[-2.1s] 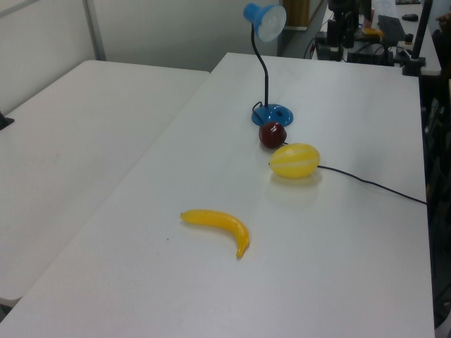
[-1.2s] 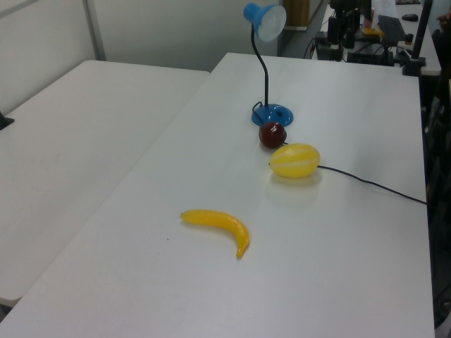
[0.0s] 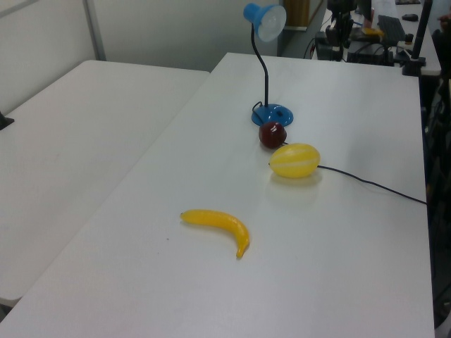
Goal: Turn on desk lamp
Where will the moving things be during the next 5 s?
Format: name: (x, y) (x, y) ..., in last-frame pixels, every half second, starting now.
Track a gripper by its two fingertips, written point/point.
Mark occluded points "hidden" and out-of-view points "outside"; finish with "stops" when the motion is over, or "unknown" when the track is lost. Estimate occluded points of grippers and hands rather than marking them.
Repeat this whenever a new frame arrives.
gripper: (337, 60)/(337, 60) (337, 60)/(336, 60) (330, 62)/(330, 62) (323, 69)/(323, 69) (299, 86)/(298, 86) (288, 97)/(288, 98) (280, 106)/(280, 106) (279, 108)/(278, 108) (277, 111)/(277, 111) stops

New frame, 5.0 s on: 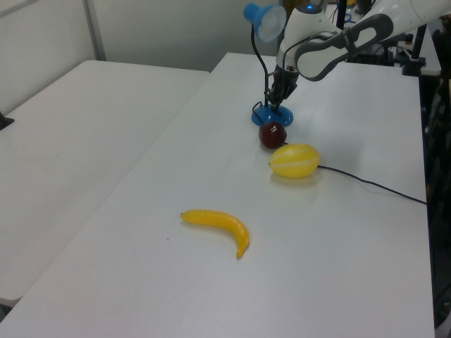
gripper: (274, 110)/(274, 110) (276, 111)/(275, 111) (278, 110)/(278, 110) (281, 108)/(281, 108) (283, 110)/(283, 110) (283, 111)/(283, 111) (283, 111)/(283, 111) (282, 111)/(282, 111) (282, 111)/(282, 111) (284, 98)/(284, 99) (312, 79)/(306, 84)

